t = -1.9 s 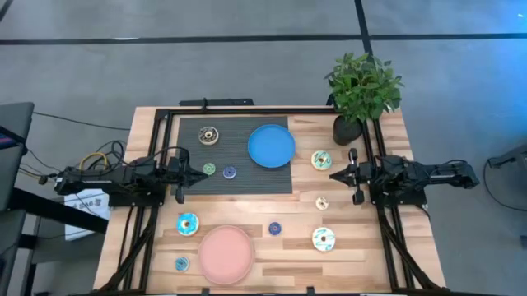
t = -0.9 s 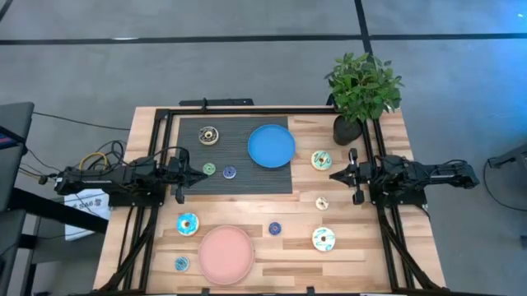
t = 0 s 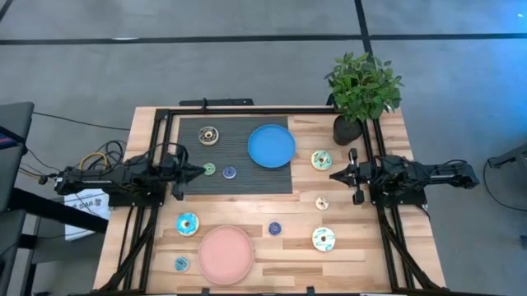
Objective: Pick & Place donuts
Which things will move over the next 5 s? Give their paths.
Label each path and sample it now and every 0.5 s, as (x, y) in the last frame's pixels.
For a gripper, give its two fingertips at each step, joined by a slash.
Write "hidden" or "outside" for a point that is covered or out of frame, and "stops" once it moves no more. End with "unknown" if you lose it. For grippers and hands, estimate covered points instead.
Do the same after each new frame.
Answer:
robot's left gripper: (206, 169)/(206, 169) (212, 141)/(215, 148) (206, 126)/(218, 132) (196, 122)/(208, 126) (197, 126)/(209, 132) (196, 126)/(207, 131) (196, 133)/(207, 138) (197, 133)/(208, 137) (198, 132)/(209, 136) stops

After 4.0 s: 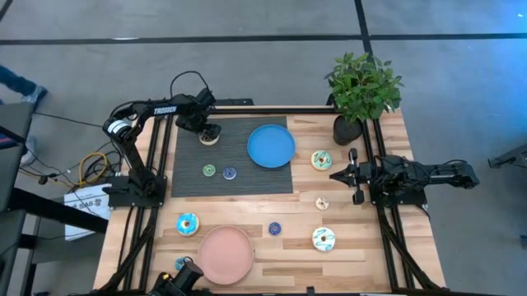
chocolate drizzled donut: (209, 136) (210, 134) (211, 132) (222, 129) (255, 124) (269, 137) stops
robot's left gripper: (198, 132)/(209, 136) (200, 131)/(209, 134) (201, 130)/(209, 133) (211, 125)/(219, 129) (249, 116)/(257, 121) (263, 133)/(270, 138) (262, 132)/(270, 138) (262, 127)/(270, 134) (268, 124)/(273, 129) (276, 165)/(276, 165) (260, 180)/(260, 180)

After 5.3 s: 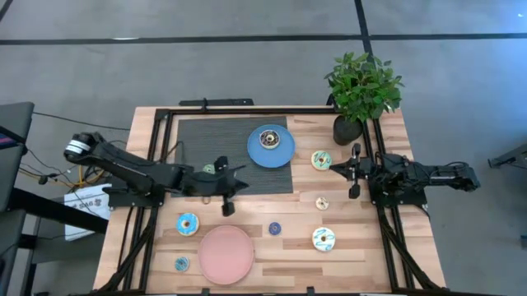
robot's left gripper: (249, 185)/(249, 185) (225, 184)/(225, 184) (216, 183)/(216, 183) stops
robot's right gripper: (329, 168)/(329, 168) (325, 160)/(325, 160) (326, 167)/(326, 167) (326, 188)/(334, 183) (316, 205)/(332, 194) (316, 207)/(330, 199) (316, 208)/(327, 201) (319, 209)/(327, 202) (275, 205)/(283, 200) (229, 225)/(236, 217) (233, 247)/(240, 239)

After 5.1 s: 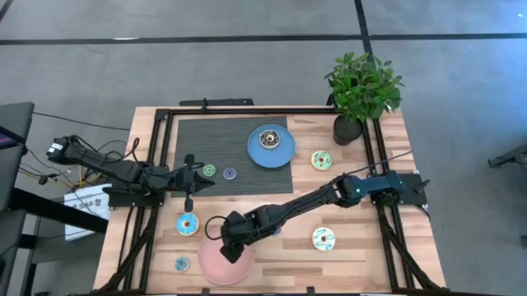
robot's left gripper: (215, 183)/(215, 183) (215, 183)/(215, 184) (215, 184)/(215, 184) (216, 183)/(216, 183) (216, 173)/(217, 180) (223, 168)/(227, 179) (196, 193)/(200, 203) (184, 201)/(187, 212) (188, 210)/(189, 221) stops
robot's right gripper: (235, 246)/(242, 238) (233, 247)/(242, 239) (233, 242)/(242, 232) (261, 222)/(266, 211) (306, 210)/(308, 206) (330, 193)/(331, 189) (333, 188)/(334, 185) stops

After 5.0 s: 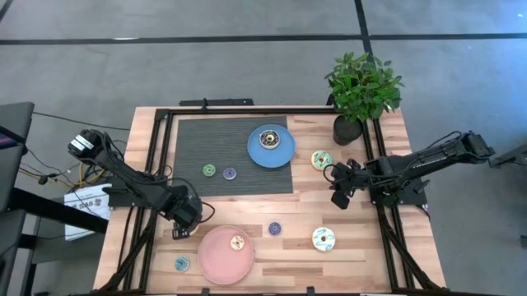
large blue sprinkled donut: (188, 224) (188, 224) (192, 221) (219, 198) (250, 160) (261, 146) stops
robot's left gripper: (187, 212)/(187, 223) (188, 213)/(188, 223) (188, 214)/(189, 222) (211, 194)/(214, 201) (251, 145)/(254, 153) (260, 141)/(262, 147) (259, 139)/(263, 147) (255, 131)/(258, 140) (245, 140)/(249, 147) (231, 178)/(231, 178) (217, 192)/(217, 192)
robot's right gripper: (330, 188)/(332, 185) (330, 187)/(331, 184) (330, 185)/(331, 182) (330, 186)/(331, 183) (327, 186)/(328, 183) (326, 185)/(328, 182) (326, 181)/(328, 178) (326, 179)/(328, 177) (326, 179)/(328, 177) (321, 178)/(322, 176) (292, 178)/(293, 175)

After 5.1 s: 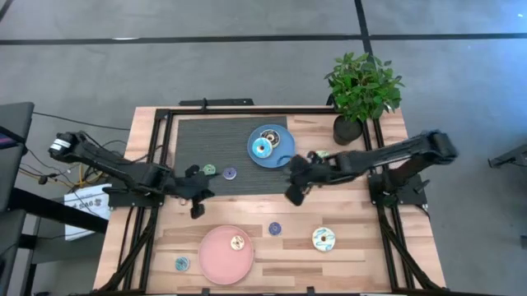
small purple donut: (275, 229) (275, 229) hidden hidden hidden hidden hidden hidden hidden (233, 231) (225, 233)
robot's left gripper: (215, 195)/(215, 195) (203, 199)/(203, 199) stops
robot's right gripper: (287, 181)/(289, 178) (270, 209)/(279, 202) (270, 225)/(286, 219) (267, 231)/(283, 224) (269, 233)/(283, 226) (269, 233)/(281, 227) (269, 233)/(281, 227) (269, 233)/(281, 226) (271, 232)/(280, 227) (254, 231)/(263, 225) (219, 236)/(225, 229)

